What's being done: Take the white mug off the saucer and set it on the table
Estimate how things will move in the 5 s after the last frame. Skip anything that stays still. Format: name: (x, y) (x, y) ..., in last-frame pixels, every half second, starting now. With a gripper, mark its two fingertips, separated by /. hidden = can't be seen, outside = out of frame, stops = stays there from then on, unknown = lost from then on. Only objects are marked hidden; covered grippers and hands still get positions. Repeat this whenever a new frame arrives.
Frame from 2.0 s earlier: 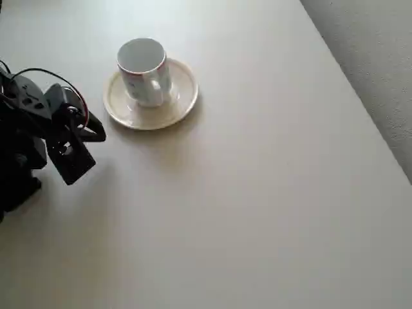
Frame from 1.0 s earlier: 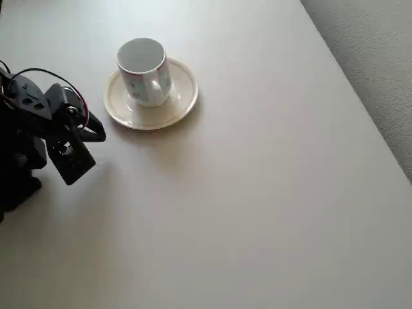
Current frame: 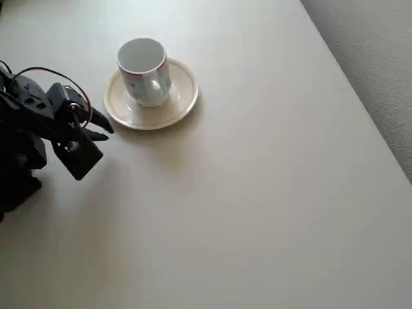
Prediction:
white patterned mug: (144, 72) (144, 72) (144, 72) (145, 73) (143, 63) (142, 70) (146, 133) (150, 156) (151, 152) stops
black robot gripper: (108, 138)/(114, 133) (121, 116)/(117, 119) (134, 94)/(120, 106) (141, 85)/(126, 99) (136, 78)/(129, 85) (131, 82)/(125, 88) (137, 144)/(132, 147) (142, 174)/(150, 163) (119, 128)/(134, 89) (102, 108)/(107, 96) (102, 131)/(103, 127)

